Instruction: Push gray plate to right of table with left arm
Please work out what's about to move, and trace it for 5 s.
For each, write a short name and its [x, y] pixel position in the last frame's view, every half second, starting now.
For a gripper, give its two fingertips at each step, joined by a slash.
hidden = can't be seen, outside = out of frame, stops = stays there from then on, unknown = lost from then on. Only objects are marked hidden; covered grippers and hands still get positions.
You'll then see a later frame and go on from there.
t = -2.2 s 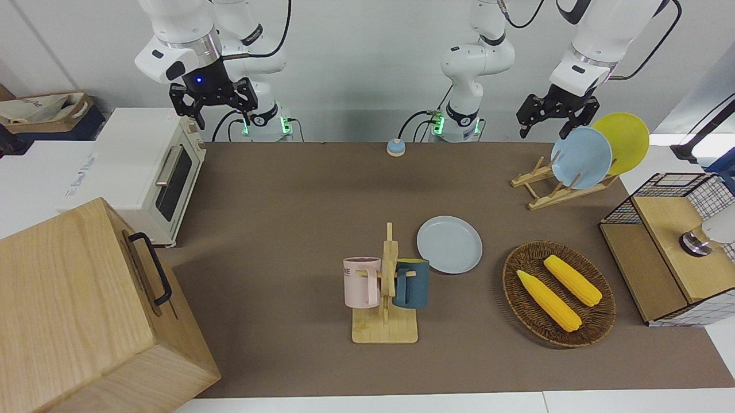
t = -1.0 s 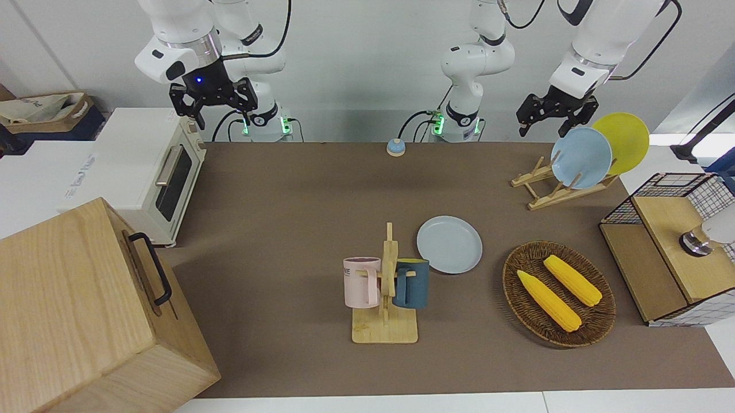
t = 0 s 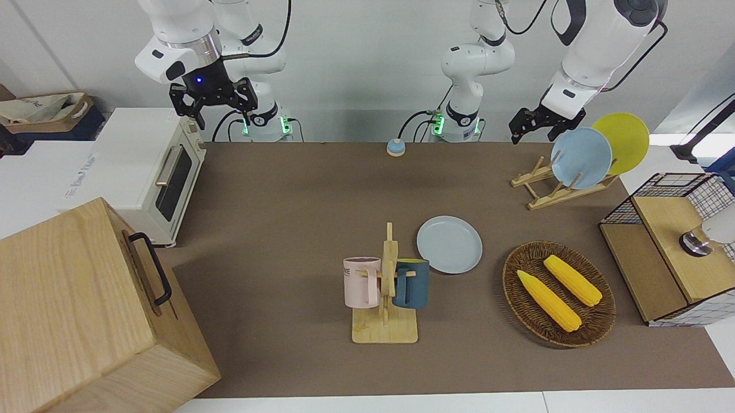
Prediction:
robot's left gripper: [515, 142]/[548, 138] [506, 162]/[537, 157] [497, 181]/[525, 175] [477, 196]/[500, 184] [477, 206]/[495, 192] [473, 216]/[489, 202] [466, 223]/[483, 209] [460, 229]/[477, 216] [465, 228]/[470, 224] [467, 227]/[467, 226] [460, 226]/[461, 225]

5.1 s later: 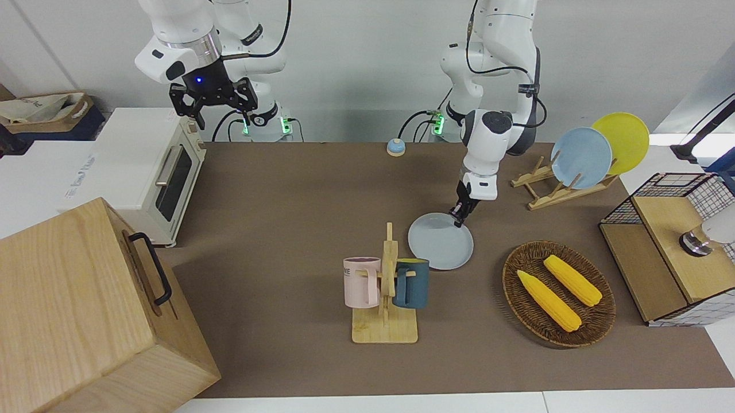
gray plate: [440, 241] [418, 237] [390, 232] [360, 229] [335, 229] [318, 224] [307, 221] stops
robot's left gripper: [458, 225]/[459, 225] [436, 221]/[436, 220] [409, 215]/[409, 214] [380, 213]/[381, 213] [353, 211]/[353, 211] [335, 206]/[336, 205] [327, 204]/[327, 204] [324, 209]/[332, 203] [326, 209]/[346, 193] [354, 206]/[376, 188] [385, 200]/[412, 183]

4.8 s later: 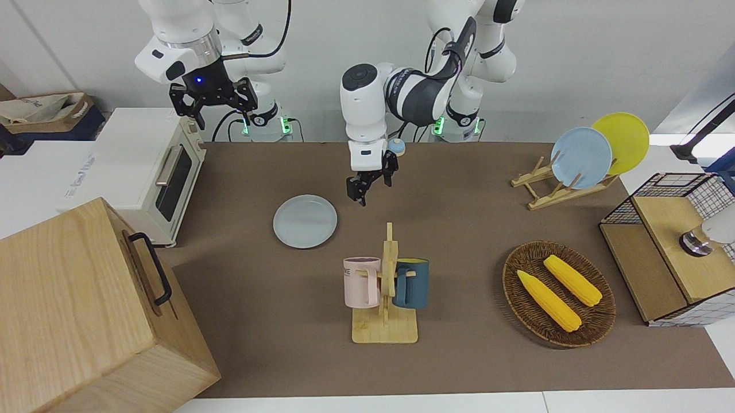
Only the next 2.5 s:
robot's left gripper: [371, 203]/[395, 185] [416, 186]/[448, 173] [471, 167]/[508, 161] [519, 155]/[556, 153] [529, 158]/[566, 157] [521, 158]/[557, 158]

